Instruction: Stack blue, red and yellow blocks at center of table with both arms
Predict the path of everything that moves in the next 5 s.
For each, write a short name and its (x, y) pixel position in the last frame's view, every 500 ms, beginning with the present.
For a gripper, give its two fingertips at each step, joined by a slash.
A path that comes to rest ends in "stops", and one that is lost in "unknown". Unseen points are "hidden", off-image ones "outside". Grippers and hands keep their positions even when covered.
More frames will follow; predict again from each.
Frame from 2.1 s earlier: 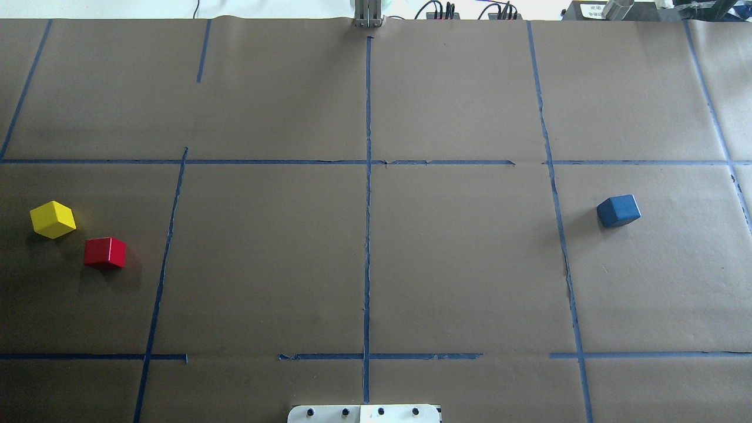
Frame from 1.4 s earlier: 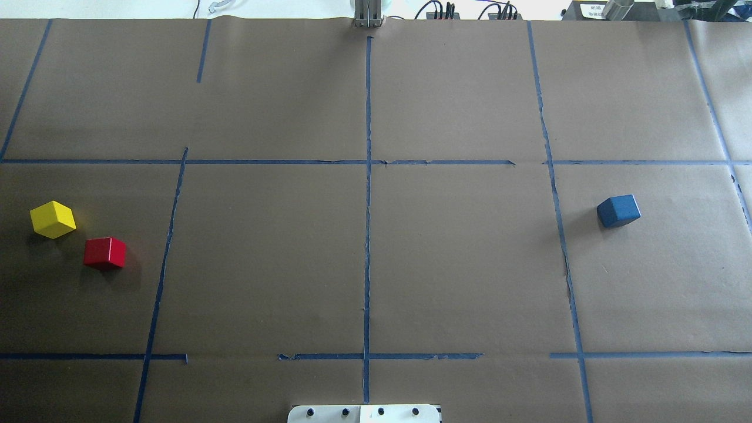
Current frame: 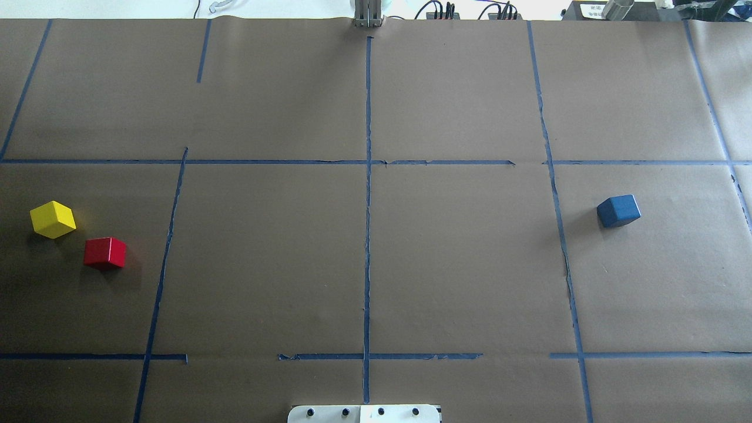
blue block: (618, 211) (618, 211) (618, 211) (618, 211) (618, 211) (613, 209) (581, 199) (510, 208) (440, 217) (375, 226) (368, 230)
robot's right gripper: outside (718, 196)/outside (638, 199)/(677, 191) (615, 210)/(654, 201) (607, 219)/(644, 209) (603, 220)/(629, 213) (566, 200)/(588, 196) (433, 206)/(459, 209) (369, 219)/(394, 224) (364, 227)/(389, 231) (356, 233)/(381, 236)

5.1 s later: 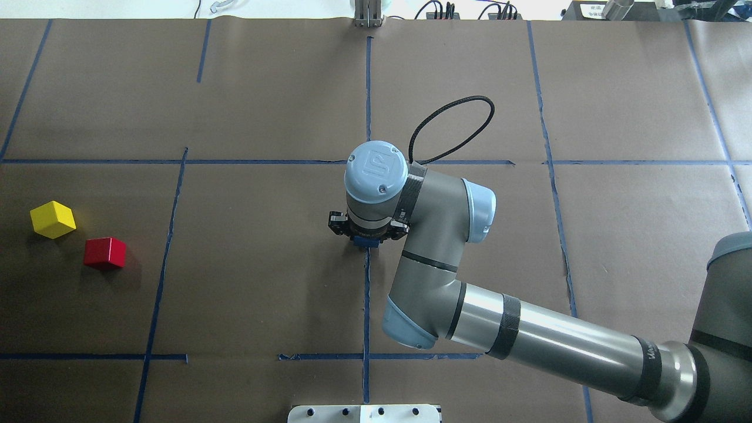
red block: (105, 253) (105, 253) (105, 253) (105, 253) (105, 253) (105, 253) (105, 253) (105, 253) (113, 249) (174, 235) (287, 217)
robot's left gripper: outside outside outside (5, 228)/(49, 228) (58, 246)/(102, 240) (66, 253)/(111, 248) (79, 256)/(123, 251) (86, 256)/(125, 252) (100, 254)/(127, 252) (159, 227)/(184, 226) (284, 219)/(311, 219)
robot's right gripper: (355, 235)/(380, 237) (348, 234)/(383, 235) (360, 204)/(406, 209) (429, 167)/(476, 178) (443, 167)/(490, 177) (440, 172)/(487, 182) (439, 175)/(486, 184) (438, 180)/(485, 188) (437, 180)/(484, 188) (453, 185)/(500, 193) (484, 182)/(532, 191)

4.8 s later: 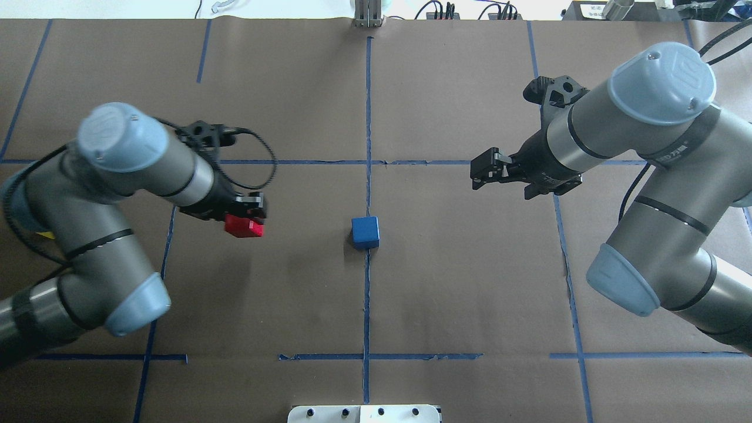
red block: (244, 222) (350, 209) (360, 208) (365, 217) stops
robot's left gripper: (233, 220)/(259, 219) (336, 208)/(364, 209) (348, 207)/(375, 208) (355, 219)/(382, 219) (355, 219)/(382, 217) (350, 217)/(377, 215) (350, 219)/(377, 217) (352, 221)/(378, 220) (349, 221)/(380, 219) (344, 219)/(386, 216) (275, 198)/(321, 197)
robot's right gripper: (475, 184)/(522, 193) (492, 180)/(540, 189) (499, 179)/(547, 189) (498, 179)/(546, 189) (498, 180)/(545, 189) (497, 180)/(544, 189) (497, 181)/(544, 190) (496, 183)/(543, 192) (496, 183)/(543, 192) (496, 183)/(543, 192) (506, 180)/(554, 189)

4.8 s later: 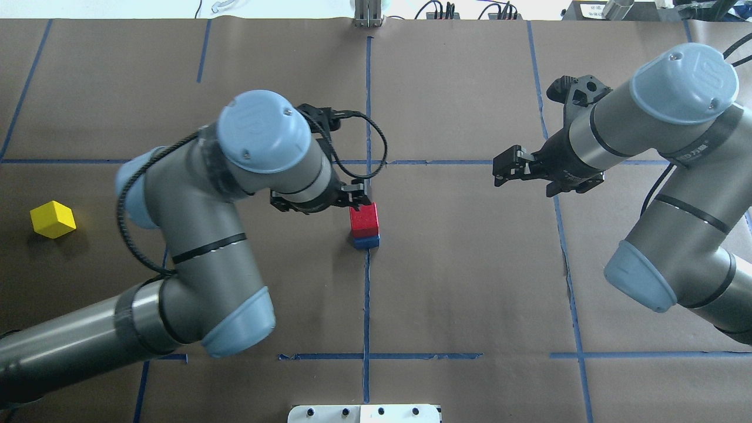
yellow block: (53, 220) (53, 220) (53, 220) (53, 220) (53, 220) (53, 220) (53, 220) (63, 218) (134, 206) (222, 217) (309, 239)
robot's left gripper: (312, 210)/(357, 207) (210, 191)/(255, 195) (62, 209)/(107, 214) outside/(41, 215) (13, 215)/(56, 197) (21, 219)/(64, 200) (28, 229)/(70, 211) (42, 229)/(69, 218) (96, 208)/(121, 199) (217, 218)/(245, 214) (298, 247)/(328, 245)
robot's right gripper: (499, 182)/(546, 191) (521, 182)/(568, 190) (534, 182)/(582, 189) (538, 178)/(586, 186) (539, 177)/(587, 185) (540, 178)/(589, 186) (541, 179)/(589, 187) (540, 180)/(588, 188) (541, 180)/(589, 187) (559, 177)/(607, 185) (593, 175)/(641, 182)

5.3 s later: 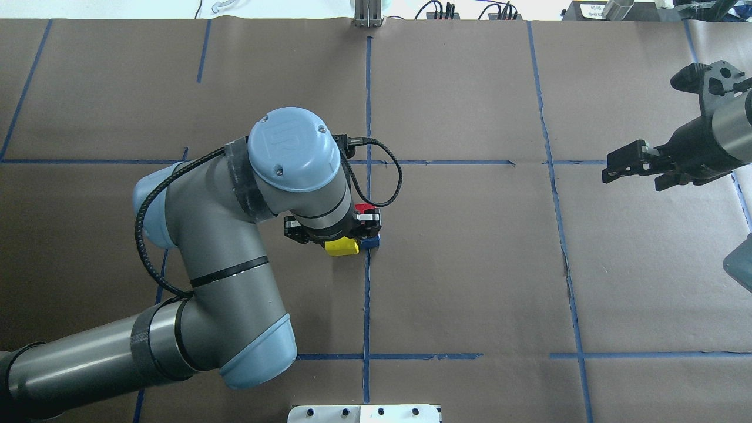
yellow block: (342, 237) (349, 230) (356, 223) (363, 216) stops
robot's left gripper: (326, 242)/(356, 240) (341, 230)/(370, 228) (348, 226)/(377, 224) (350, 222)/(378, 219) (349, 216)/(377, 214) (349, 215)/(377, 213) (341, 214)/(385, 210) (339, 198)/(390, 191) (248, 177)/(302, 175) (66, 150)/(118, 164) outside
robot's right gripper: (604, 178)/(653, 184) (606, 180)/(656, 186) (607, 180)/(656, 186) (606, 180)/(656, 187) (606, 180)/(655, 186) (606, 180)/(655, 187) (605, 180)/(654, 186) (605, 180)/(654, 186) (647, 175)/(696, 179) (751, 181)/outside outside

